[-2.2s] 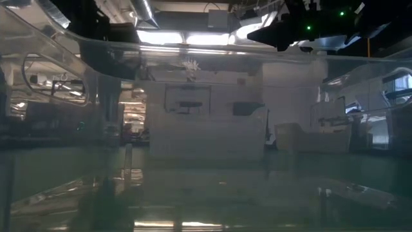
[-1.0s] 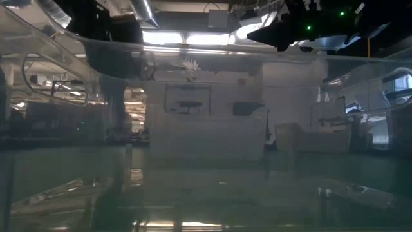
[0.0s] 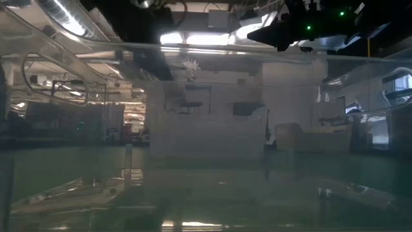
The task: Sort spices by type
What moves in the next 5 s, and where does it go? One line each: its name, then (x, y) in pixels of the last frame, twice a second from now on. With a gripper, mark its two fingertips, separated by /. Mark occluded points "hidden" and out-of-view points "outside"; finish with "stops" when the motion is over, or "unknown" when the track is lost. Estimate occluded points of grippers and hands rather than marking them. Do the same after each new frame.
small spice jar: (173, 95) (179, 125) (178, 137) stops
robot's left gripper: (170, 81)/(171, 79) (180, 117)/(179, 118) (181, 125)/(179, 127) (177, 107)/(174, 107) (181, 55)/(178, 53) (178, 25)/(176, 24) (171, 48)/(167, 48) (163, 58)/(158, 59) stops
robot's right gripper: (247, 33)/(247, 33) (247, 33)/(247, 33) (246, 34)/(247, 33) (247, 29)/(247, 29) (262, 41)/(266, 39) (316, 28)/(323, 38) (387, 59)/(404, 67) outside outside outside outside

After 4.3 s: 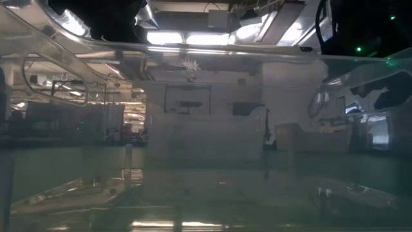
robot's right gripper: outside outside outside outside outside outside outside outside (384, 126)/(385, 125) (349, 109)/(349, 109) (345, 108)/(350, 106)

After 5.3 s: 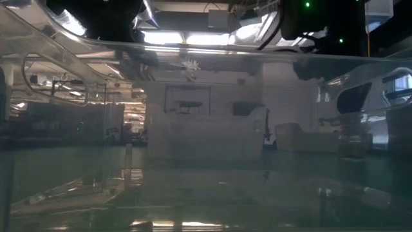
brown spice jar: (353, 137) (353, 137) (350, 136) (312, 127) (277, 119) (243, 112) (224, 115) (228, 135) (227, 141) stops
robot's right gripper: (344, 123)/(354, 118) (351, 140)/(357, 135) (347, 138)/(349, 134) (315, 113)/(318, 112) (275, 71)/(279, 74) (225, 66)/(227, 69) (229, 113)/(231, 111) (231, 130)/(233, 127) (230, 122)/(234, 119) (233, 68)/(238, 71) (241, 81)/(244, 83)

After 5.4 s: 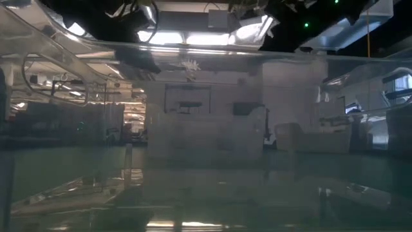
dark spice jar: (91, 128) (91, 128) (91, 128) (91, 128) (91, 128) (91, 128) (91, 128) (93, 128) (95, 128) (99, 128) (109, 128)
robot's left gripper: (159, 71)/(160, 72) (159, 50)/(166, 53) (132, 63)/(143, 69) (111, 88)/(122, 95) (102, 100)/(111, 109) (98, 102)/(109, 111) (98, 104)/(108, 112) (98, 107)/(107, 115) (98, 110)/(106, 117) (99, 110)/(105, 116) (109, 109)/(113, 115)
robot's right gripper: (245, 62)/(250, 61) (235, 28)/(243, 24) (237, 39)/(245, 36) (239, 47)/(246, 44) stops

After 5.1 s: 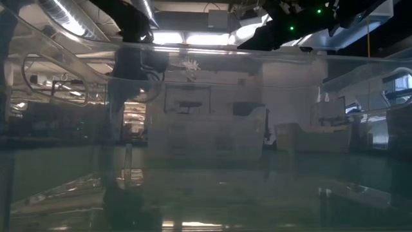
robot's left gripper: (111, 108)/(115, 114) (119, 87)/(123, 91) (117, 87)/(124, 89) (112, 99)/(119, 102) (110, 109)/(116, 113) (112, 109)/(117, 112) (117, 104)/(123, 106) (113, 103)/(119, 106) (111, 105)/(119, 110) (112, 110)/(122, 115) (109, 122)/(117, 126)

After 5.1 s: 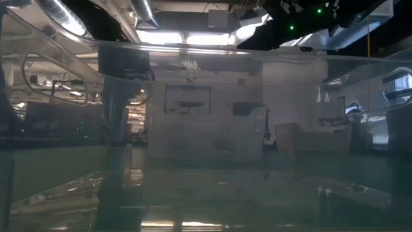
dark spice jar: (115, 128) (132, 127) (152, 124) (158, 125) (162, 127) (165, 132) (169, 135) (174, 137) (180, 139) (185, 140) (185, 140)
robot's left gripper: (110, 123)/(117, 126) (125, 119)/(128, 121) (144, 112)/(149, 113) (155, 117)/(160, 116) (164, 118)/(165, 119) (169, 133)/(169, 136) (173, 134)/(173, 138) (176, 143)/(176, 148) (175, 130)/(176, 134) (184, 102)/(185, 102) (201, 44)/(198, 41)
robot's right gripper: (237, 45)/(243, 42) (237, 44)/(243, 42) (235, 40)/(242, 39) (235, 41)/(242, 40) (236, 42)/(242, 41) (235, 43)/(241, 41) (234, 43)/(241, 42) (234, 43)/(241, 42) (233, 39)/(240, 37) (225, 26)/(228, 29) (221, 15)/(223, 28)

